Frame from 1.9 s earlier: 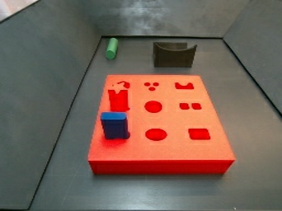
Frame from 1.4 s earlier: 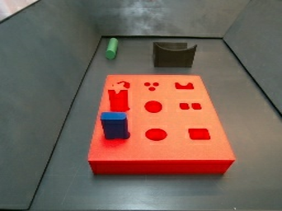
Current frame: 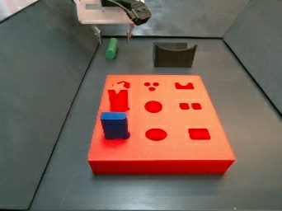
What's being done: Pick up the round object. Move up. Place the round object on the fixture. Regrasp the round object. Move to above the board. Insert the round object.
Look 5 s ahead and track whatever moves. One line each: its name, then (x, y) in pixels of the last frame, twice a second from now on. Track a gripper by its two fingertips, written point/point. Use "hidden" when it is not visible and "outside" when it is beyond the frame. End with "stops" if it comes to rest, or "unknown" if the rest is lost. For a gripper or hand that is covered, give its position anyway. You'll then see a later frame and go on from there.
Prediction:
green cylinder: (112, 48) (112, 48) (112, 49) (113, 49) (113, 49) (114, 49) (114, 41) (113, 32) (112, 20) (110, 7) (110, 1)
gripper: (128, 43)/(104, 44) (129, 46)/(105, 47) (127, 53)/(104, 53) (122, 56)/(108, 57) (119, 57)/(109, 57) (120, 57)/(109, 57) (120, 49)/(109, 49) (120, 39)/(109, 40) (119, 28)/(108, 28) (118, 14)/(106, 15) (117, 1)/(104, 2)

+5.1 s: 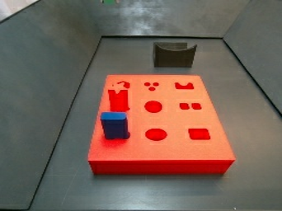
green cylinder: (110, 0) (119, 1) (131, 2) (144, 2) (153, 3) (162, 5) (170, 7) (174, 15) (173, 35) (173, 46) (173, 47)
gripper: (118, 3)/(105, 3) (128, 6)/(114, 5) (140, 8)/(125, 8) (152, 8)/(137, 7) (163, 6)/(149, 6) (172, 5)/(158, 5) (183, 5)/(169, 6) (184, 19)/(171, 19) (182, 40)/(170, 40) (183, 48)/(171, 47) (192, 42)/(165, 41)

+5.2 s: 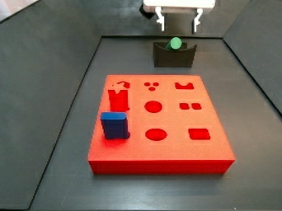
gripper: (194, 34)/(166, 33) (198, 13)/(168, 12) (203, 2)/outside (202, 3)/outside (200, 2)/outside outside outside outside (191, 12)/(162, 11) (187, 32)/(161, 32) (186, 46)/(161, 47)

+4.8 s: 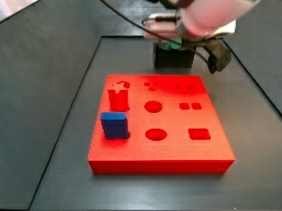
green cylinder: (173, 48) (174, 48) (176, 33) (179, 11) hidden hidden hidden hidden hidden hidden (146, 8)
gripper: (186, 42)/(160, 43) (180, 47)/(168, 47) (183, 32)/(170, 32) (187, 12)/(173, 11) outside outside outside outside outside outside outside

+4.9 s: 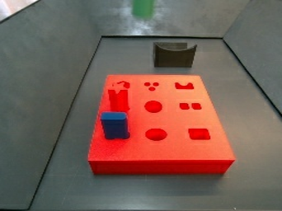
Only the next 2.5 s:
green cylinder: (143, 1) (159, 35) (149, 69) (153, 78) (155, 88) (153, 94)
gripper: outside (175, 30)/(150, 29) (162, 65)/(140, 65) (172, 80)/(151, 80) (167, 80)/(147, 80) (167, 98)/(147, 98)

